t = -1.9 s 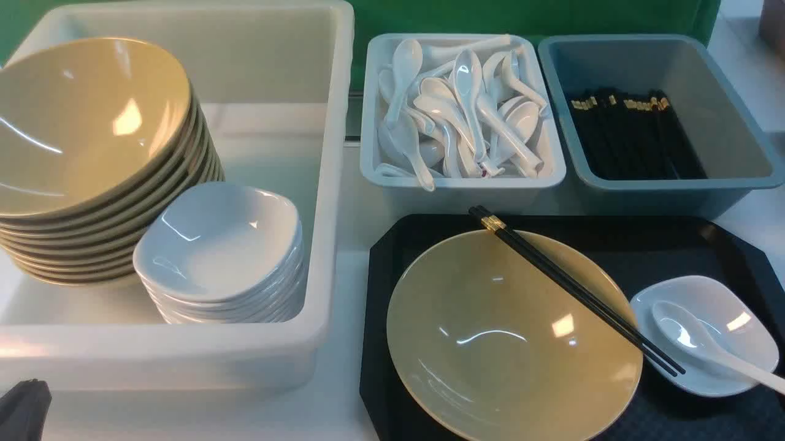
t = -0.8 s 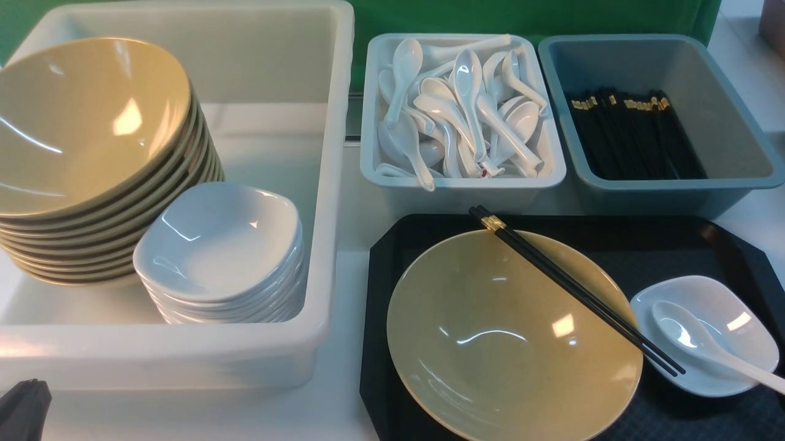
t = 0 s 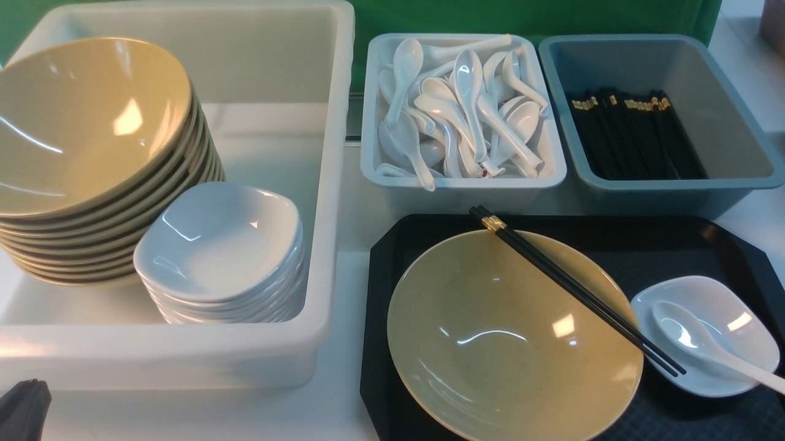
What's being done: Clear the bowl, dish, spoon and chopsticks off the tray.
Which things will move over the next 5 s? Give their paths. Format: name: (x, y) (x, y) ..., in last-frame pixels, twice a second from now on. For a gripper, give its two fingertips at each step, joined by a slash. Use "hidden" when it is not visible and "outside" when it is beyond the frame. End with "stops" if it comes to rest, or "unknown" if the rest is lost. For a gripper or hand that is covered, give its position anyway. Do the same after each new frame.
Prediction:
black chopsticks with gold bands: (577, 292) (577, 292) (577, 292) (577, 292) (577, 292) (577, 292) (577, 292) (584, 258) (622, 89) (624, 132) (625, 140)
robot's left gripper: (35, 396)/(35, 396) (60, 378)/(60, 378) (46, 346)/(46, 346) (19, 237)/(19, 237) (181, 324)/(181, 324) (352, 375)/(352, 375) (357, 381)/(357, 381) (355, 385)/(355, 385) (360, 377)/(360, 377) (360, 378)/(360, 378) (388, 330)/(388, 330)
robot's right gripper: outside outside outside outside outside (600, 267)/(626, 238) (552, 301)/(580, 270) (565, 285)/(574, 275) (610, 40)/(624, 36) (624, 75)/(651, 75) (712, 106)/(766, 91)

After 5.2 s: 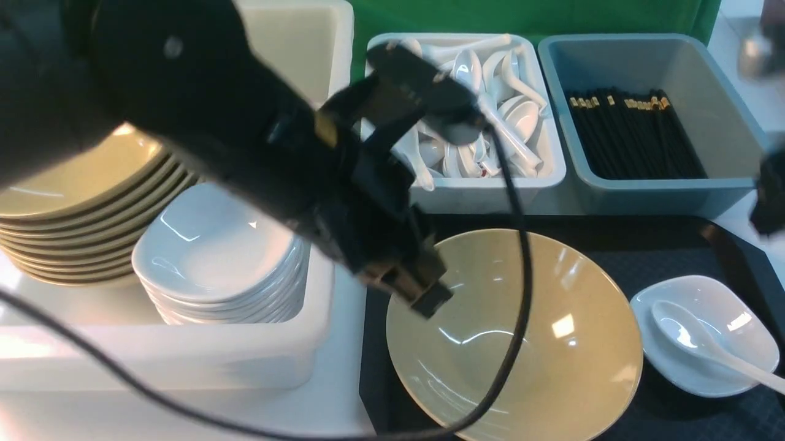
white soup spoon: (718, 350) (718, 350) (718, 350) (718, 353) (719, 356) (710, 311) (672, 184) (583, 144) (512, 113) stops
large tan bowl: (515, 337) (515, 337) (515, 337) (515, 337) (515, 337) (515, 337) (515, 337) (515, 337) (515, 337) (515, 337) (474, 303)
robot's left gripper: (430, 272)/(430, 272) (545, 300)/(545, 300) (520, 332)/(520, 332) (427, 295)/(427, 295) (304, 308)/(304, 308) (311, 312)/(311, 312) (277, 322)/(277, 322) (283, 361)/(283, 361) (327, 305)/(327, 305) (400, 232)/(429, 258) (434, 288)/(443, 296)
robot's right gripper: (763, 228)/outside (729, 346)/(775, 327) (708, 374)/(740, 360) (727, 331)/(729, 330) (701, 353)/(727, 345) (695, 373)/(720, 364) (659, 204)/(678, 197) (479, 37)/(502, 34) (485, 38)/(517, 32) (616, 125)/(618, 123) (679, 226)/(681, 223)

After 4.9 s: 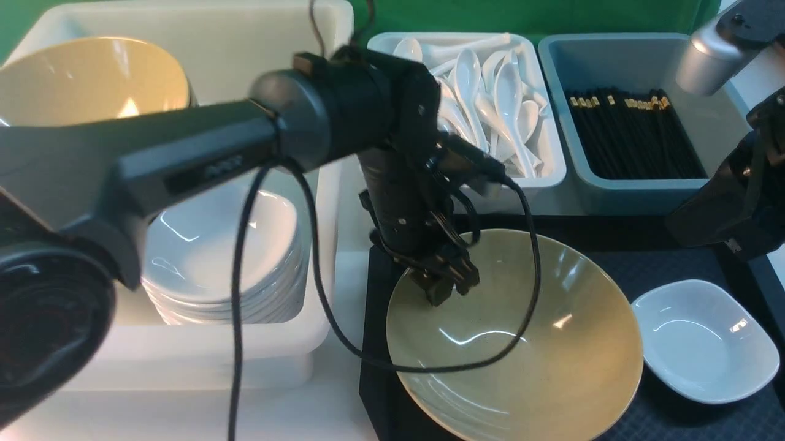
large tan bowl: (515, 337) (312, 166) (74, 81) (71, 119) stops
small white dish: (705, 341) (705, 341) (705, 341) (705, 341) (705, 341) (711, 341) (717, 342) (722, 355) (723, 369) (712, 316) (546, 195)
robot's left gripper: (419, 277)/(440, 296) (377, 163)/(378, 164) outside outside outside (213, 76)/(245, 80) (593, 282)/(622, 304) (619, 308)/(653, 333) (678, 319)/(715, 339) (678, 345)/(684, 350) outside
robot's right gripper: (680, 229)/(683, 227) (676, 223)/(679, 220) (598, 229)/(600, 225) (590, 232)/(592, 227) (590, 232)/(592, 227) (655, 212)/(659, 208) outside outside outside outside outside

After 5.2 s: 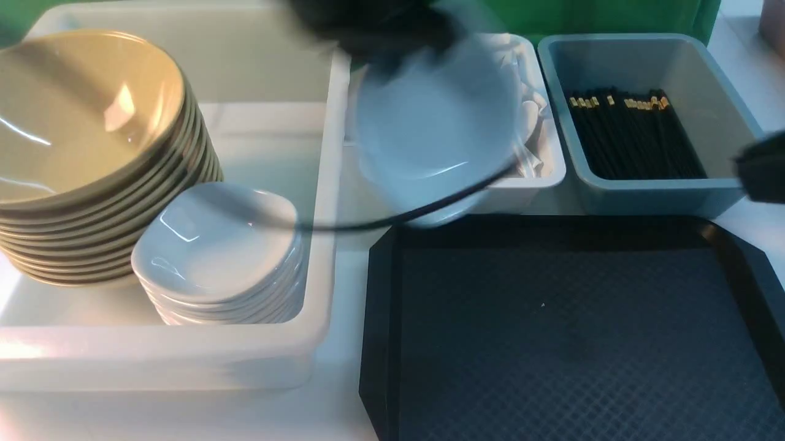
small white dish: (438, 129) (224, 182) (202, 206) (200, 212) (205, 213) (214, 233) stops
robot's left gripper: (366, 72)/(367, 72) (126, 167)/(128, 167) (147, 160)/(187, 179) (123, 109)/(168, 130) (135, 126)/(135, 126) (163, 144)/(163, 144) (38, 173)/(38, 173) outside outside outside outside
robot's right gripper: (744, 176)/(747, 170) (444, 225)/(446, 219) (440, 233)/(442, 226) (443, 227)/(445, 220) (450, 235)/(452, 229) (453, 240)/(455, 233) (561, 194)/(564, 187) (687, 189)/(691, 181) (692, 185)/(696, 177) (710, 201)/(714, 193) outside

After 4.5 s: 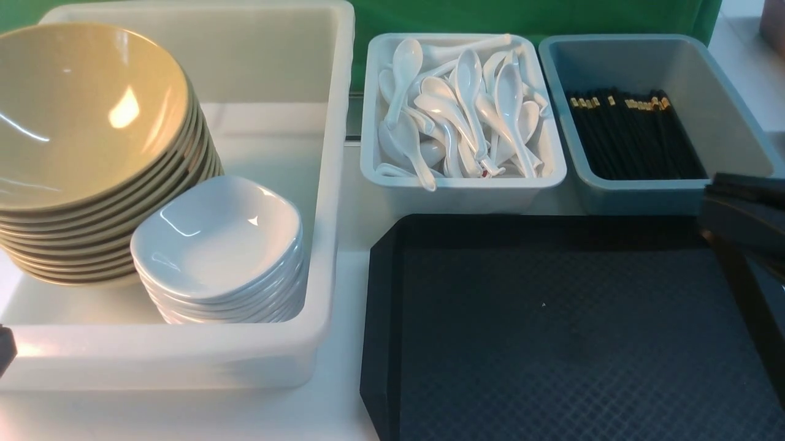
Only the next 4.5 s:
robot's left gripper: outside outside outside outside outside (27, 367)/(27, 367) (35, 398)/(35, 398) stops
robot's right gripper: (710, 201)/(714, 193) outside outside stops

